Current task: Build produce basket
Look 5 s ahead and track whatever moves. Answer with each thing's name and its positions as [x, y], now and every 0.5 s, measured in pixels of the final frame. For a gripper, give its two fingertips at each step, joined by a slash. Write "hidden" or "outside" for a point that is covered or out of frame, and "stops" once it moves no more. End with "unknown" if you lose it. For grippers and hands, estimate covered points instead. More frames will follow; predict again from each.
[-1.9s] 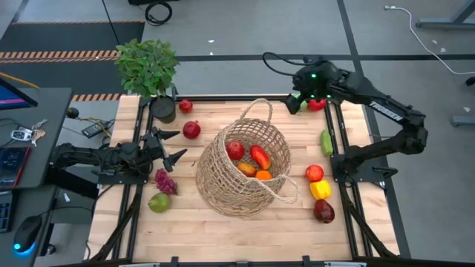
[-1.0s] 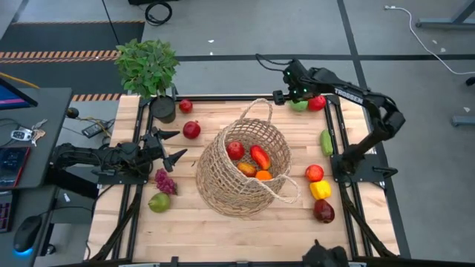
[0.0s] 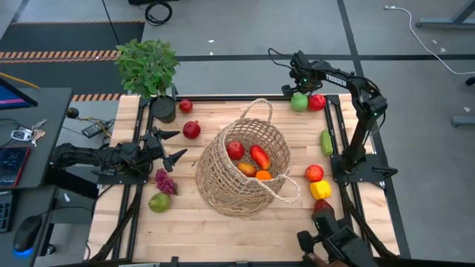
green apple: [299, 102] [299, 109] [295, 115] [288, 112] [284, 91] [287, 81] [295, 105] [303, 131] [289, 140] [278, 144] [277, 146]
robot's right gripper: [288, 96]/[303, 93] [288, 110]/[303, 107] [285, 117]/[299, 113] [275, 113]/[288, 111] [274, 86]/[284, 87] [283, 71]/[280, 66] [298, 107]/[280, 100] [313, 133]/[288, 125] [297, 143]/[274, 136] [262, 138]/[249, 129] [268, 154]/[254, 142]

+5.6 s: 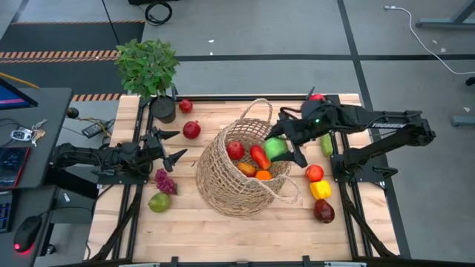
green apple: [276, 149] [276, 150] [276, 145] [273, 144] [261, 148] [250, 156] [252, 162] [266, 155] [273, 151] [270, 151] [265, 148]
robot's right gripper: [271, 161]/[265, 141] [272, 166]/[266, 146] [272, 158]/[265, 139] [270, 157]/[262, 140] [264, 167]/[254, 146] [239, 163]/[242, 150] [237, 160]/[243, 156] [262, 156]/[256, 154] [272, 153]/[261, 150] [278, 157]/[259, 146] [261, 158]/[258, 138]

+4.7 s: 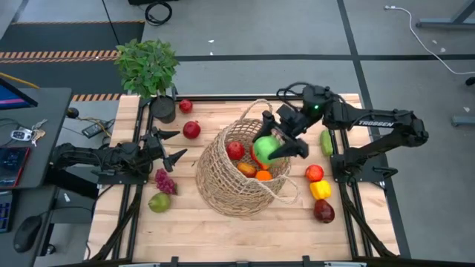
green apple: [266, 150] [263, 147] [259, 151] [254, 159] [249, 166] [246, 172] stops
robot's right gripper: [268, 157]/[253, 142] [259, 157]/[258, 137] [251, 159]/[250, 140] [248, 170]/[247, 152] [247, 176]/[246, 158] [256, 165]/[256, 147] [296, 162]/[298, 146] [307, 173]/[312, 159] [308, 176]/[315, 164] [308, 178]/[316, 165] [308, 180]/[317, 167]

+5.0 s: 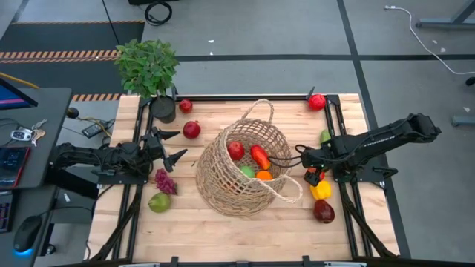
red-orange apple: [315, 174] [310, 169] [303, 154] [294, 136] [282, 141] [274, 146] [264, 148] [256, 145] [254, 145] [252, 148] [251, 156]
robot's right gripper: [308, 180]/[317, 167] [303, 177]/[311, 166] [297, 161]/[303, 149] [294, 141]/[292, 125] [285, 153]/[278, 130] [276, 160]/[269, 137] [265, 160]/[261, 138] [250, 143]/[258, 140] [248, 139]/[256, 141] [245, 149]/[254, 142] [245, 164]/[252, 151]

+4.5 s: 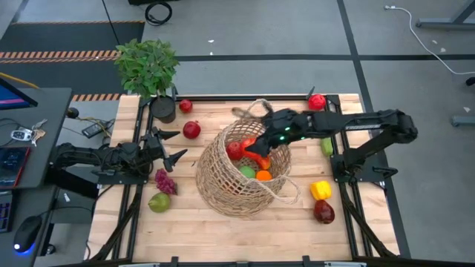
red-orange apple: [252, 148] [251, 156] [253, 152] [250, 151] [251, 156] stops
robot's right gripper: [245, 149]/[254, 142] [245, 164]/[252, 151] [250, 165]/[253, 146] [250, 162]/[246, 142] [250, 168]/[245, 149] [251, 168]/[247, 150] [254, 158]/[252, 137] [276, 116]/[280, 98] [280, 83]/[289, 72] [288, 91]/[301, 85] [302, 105]/[319, 100]

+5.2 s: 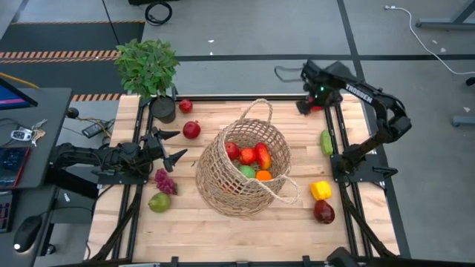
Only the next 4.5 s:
light green cucumber: [327, 143] [327, 143] [324, 143] [320, 144] [317, 144] [294, 131] [294, 117] [293, 105] [286, 109] [280, 110]
robot's right gripper: [304, 116]/[321, 111] [314, 139]/[330, 135] [317, 145]/[332, 141] [315, 146]/[328, 143] [312, 145]/[320, 144] [291, 133]/[295, 133] [286, 115]/[286, 115] [297, 106]/[291, 103] [290, 113]/[283, 110] [284, 111]/[277, 110]

